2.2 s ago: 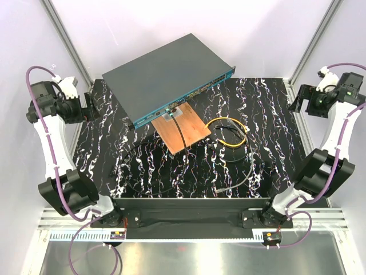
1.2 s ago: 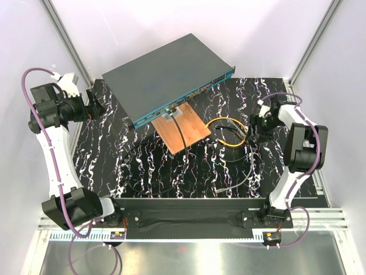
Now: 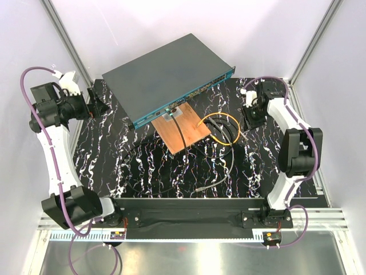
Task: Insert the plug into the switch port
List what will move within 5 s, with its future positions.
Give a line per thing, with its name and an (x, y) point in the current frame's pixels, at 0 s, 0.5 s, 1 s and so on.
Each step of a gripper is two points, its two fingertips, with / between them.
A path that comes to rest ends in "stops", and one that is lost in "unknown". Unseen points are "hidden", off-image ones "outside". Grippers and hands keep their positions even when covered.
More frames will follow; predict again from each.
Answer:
small metal transceiver plug: (244, 136) (244, 136) (244, 136) (247, 136) (247, 120) (230, 132) (214, 148) (214, 150) (213, 142) (211, 132) (209, 122)
robot's left gripper: (90, 109)/(108, 107) (95, 105)/(112, 106) (96, 104)/(112, 105) (96, 101)/(113, 103) (113, 84)/(130, 97) (182, 112)/(185, 137) (207, 137)/(210, 148) (211, 143)/(213, 148) (212, 145)/(212, 145) (205, 125)/(205, 125) (206, 119)/(207, 119)
robot's right gripper: (246, 131)/(250, 129) (246, 135)/(251, 133) (244, 140)/(248, 138) (249, 140)/(250, 140) (251, 123)/(252, 123) (226, 137)/(226, 137) (217, 153)/(217, 152) (215, 152)/(215, 151) (214, 155)/(217, 142) (221, 138)/(229, 118) (211, 132)/(214, 117)

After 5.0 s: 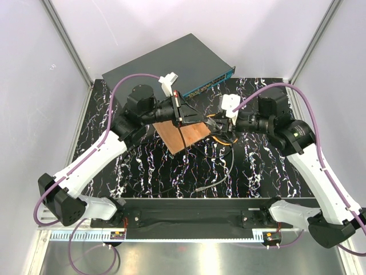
small metal transceiver plug: (209, 121) (208, 120) (207, 115) (211, 103) (214, 93) (213, 92) (212, 90) (211, 90) stops
robot's left gripper: (207, 118)/(207, 118) (207, 117)/(207, 117) (204, 118)/(209, 113) (167, 83)/(177, 79) (144, 82)/(161, 81) (144, 83)/(161, 82) (144, 83)/(161, 80) (145, 84)/(161, 81) stops
robot's right gripper: (210, 132)/(213, 118) (209, 125)/(211, 118) (211, 121)/(212, 119) (219, 114)/(220, 113) (218, 105)/(219, 105) (216, 101)/(217, 100) (216, 98)/(217, 98) (214, 99)/(215, 98) stops

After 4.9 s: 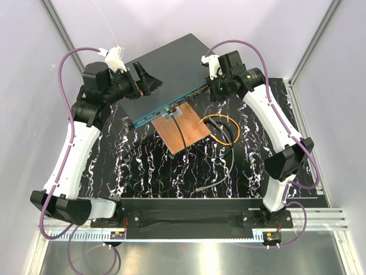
robot's right gripper: (212, 100)/(213, 99) (213, 99)/(214, 98) (213, 99)/(214, 98) (213, 99)/(214, 98) (213, 98)/(214, 98) (213, 98)/(214, 97) (212, 98)/(213, 97) (210, 96)/(211, 95) (209, 95)/(210, 94) (205, 98)/(212, 93) (215, 100)/(220, 97)

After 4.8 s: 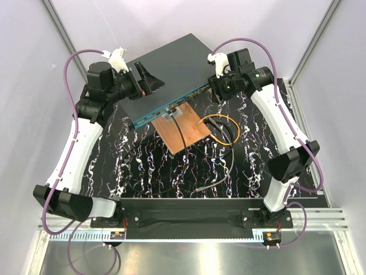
grey network cable: (222, 157) (222, 157) (222, 157) (222, 157) (222, 157) (222, 157) (222, 157) (222, 157) (222, 156) (220, 150) (222, 141)
robot's right gripper: (213, 100)/(221, 96) (213, 95)/(217, 93) (209, 91)/(211, 90) (209, 91)/(209, 91) (208, 90)/(208, 90) (212, 97)/(216, 96) (223, 148)/(229, 140) (213, 181)/(213, 171) (211, 188)/(210, 177) (214, 182)/(214, 182) (216, 159)/(216, 159)

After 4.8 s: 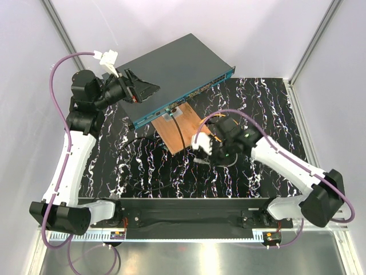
grey network cable: (220, 148) (226, 129) (229, 124) (232, 123) (238, 116) (239, 122) (240, 127) (240, 131) (240, 134) (241, 136) (241, 132)
robot's left gripper: (147, 85)/(159, 86) (149, 83)/(160, 84) (156, 85)/(167, 90) (183, 106)/(189, 121) (195, 110)/(201, 119) (205, 114)/(213, 120) (204, 110)/(208, 125) (213, 121)/(214, 134) (212, 129)/(213, 137) (213, 133)/(213, 133) (214, 129)/(214, 129)
robot's right gripper: (211, 165)/(211, 165) (220, 136)/(220, 136) (224, 124)/(224, 124) (226, 129)/(226, 129) (232, 118)/(232, 118) (233, 116)/(233, 116) (228, 133)/(228, 133) (225, 137)/(225, 137) (225, 137)/(225, 137) (224, 139)/(224, 139) (223, 141)/(228, 125)

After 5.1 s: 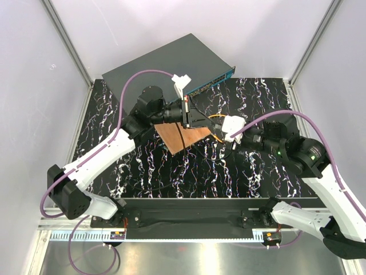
grey network cable: (241, 131) hidden hidden hidden (241, 111) (240, 113) (238, 113) (236, 111) (234, 109) (232, 107) (232, 106)
robot's left gripper: (214, 123)/(214, 123) (215, 123)/(215, 123) (204, 113)/(211, 110) (160, 66)/(178, 74) (124, 62)/(141, 62) (99, 85)/(105, 74) (107, 97)/(106, 84) (121, 91)/(118, 84) stops
robot's right gripper: (223, 140)/(227, 127) (223, 133)/(224, 127) (225, 125)/(225, 125) (235, 100)/(235, 100) (232, 97)/(232, 97) (232, 100)/(232, 100) (231, 99)/(231, 99) (229, 97)/(229, 97) (227, 95)/(227, 95) (226, 90)/(226, 90) (225, 90)/(225, 90)

